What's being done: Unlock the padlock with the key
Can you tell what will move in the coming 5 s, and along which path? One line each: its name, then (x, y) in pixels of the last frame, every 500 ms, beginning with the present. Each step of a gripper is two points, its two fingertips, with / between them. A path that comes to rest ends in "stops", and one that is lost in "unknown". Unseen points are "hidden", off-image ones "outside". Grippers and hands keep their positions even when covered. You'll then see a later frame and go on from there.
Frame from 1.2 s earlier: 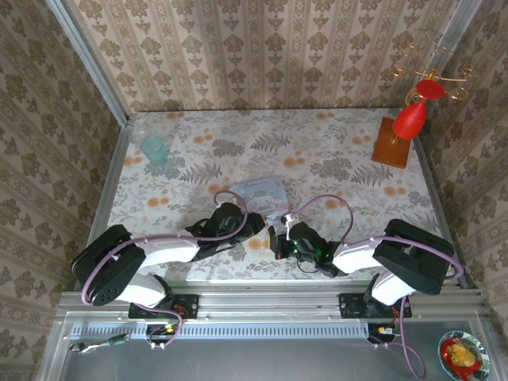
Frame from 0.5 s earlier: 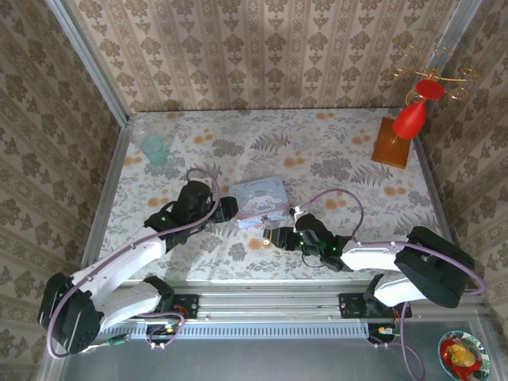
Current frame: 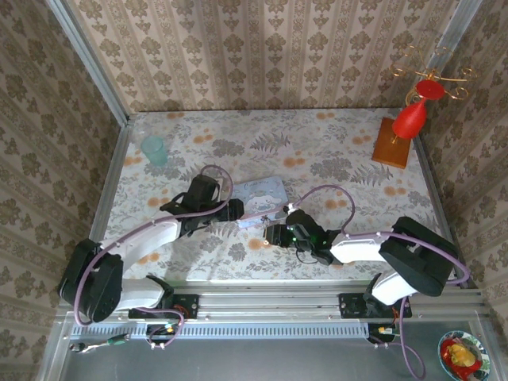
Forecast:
small black padlock with key: (267, 230) (267, 229) (267, 228) (267, 227) (272, 222) (278, 217) (284, 215) (298, 219) stops
robot's left gripper: (223, 209)/(241, 208) (223, 207)/(241, 206) (224, 207)/(241, 205) (223, 208)/(240, 205) (229, 211)/(245, 207) (230, 211)/(247, 207) (230, 211)/(246, 207) (205, 203)/(225, 201) (178, 216)/(201, 215) (174, 217)/(197, 216) (170, 217)/(195, 215)
robot's right gripper: (269, 231)/(279, 232) (265, 231)/(275, 231) (265, 231)/(270, 231) (267, 229)/(269, 230) (271, 224)/(273, 225) (276, 216)/(278, 217) (281, 212)/(283, 213) (299, 213)/(301, 214) (303, 218)/(306, 218) (297, 222)/(302, 222) (299, 216)/(312, 216)

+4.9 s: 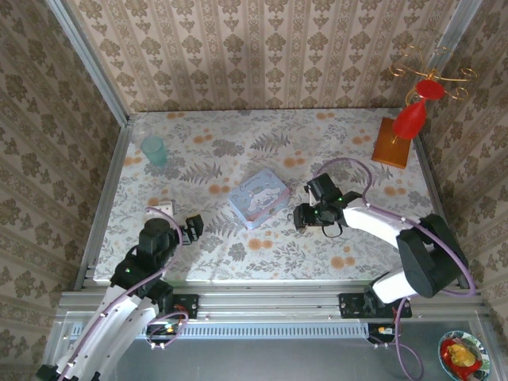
robot's left gripper: (172, 218)/(196, 216) (153, 205)/(184, 200) (138, 189)/(171, 184) (144, 194)/(174, 191) (154, 183)/(182, 183) (148, 180)/(176, 178) stops
robot's right gripper: (298, 218)/(310, 218) (312, 195)/(334, 195) (335, 185)/(364, 184) (341, 184)/(370, 184) (341, 186)/(370, 185) (341, 184)/(372, 184) (347, 183)/(375, 186) (340, 179)/(367, 179) stops

